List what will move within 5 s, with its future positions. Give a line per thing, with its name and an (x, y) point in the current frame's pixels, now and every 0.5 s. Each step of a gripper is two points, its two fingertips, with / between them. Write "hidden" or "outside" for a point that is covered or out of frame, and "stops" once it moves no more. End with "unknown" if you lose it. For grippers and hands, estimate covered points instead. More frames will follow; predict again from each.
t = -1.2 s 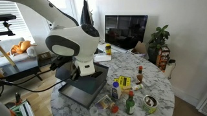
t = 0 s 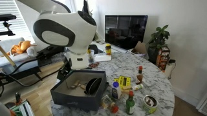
dark gray open box: (80, 90) (80, 90) (80, 90) (80, 90) (80, 90) (80, 90) (80, 90) (80, 90) (85, 88) (90, 86) (96, 85)
dark gray box lid: (84, 92) (84, 92) (84, 92) (84, 92) (84, 92) (84, 92) (84, 92) (84, 92) (87, 92) (91, 92) (95, 91)
small black pan: (93, 86) (93, 86) (93, 86) (93, 86) (93, 86) (93, 86) (93, 86) (93, 86) (96, 86) (100, 86) (104, 85)
wooden-handled metal spoon: (75, 85) (75, 85) (75, 85) (75, 85) (75, 85) (75, 85) (75, 85) (76, 85) (82, 81) (86, 79) hidden
gripper: (62, 80)/(70, 71) (57, 80)/(67, 70) (70, 80)/(76, 69) (83, 81)/(84, 71) (87, 82)/(87, 72) (95, 90)/(90, 80) (99, 93)/(93, 84) (104, 93)/(97, 84) (101, 94)/(98, 90) (100, 92)/(99, 92) (99, 92)/(99, 92)

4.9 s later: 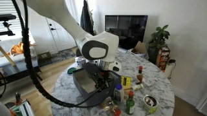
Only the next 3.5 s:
gripper: (100, 92)/(99, 92) (97, 90)/(97, 90) (94, 89)/(94, 88) (92, 90)/(92, 89) (91, 92)/(91, 90) (90, 96)/(88, 86) (91, 89)/(88, 77) (84, 65)/(80, 55)

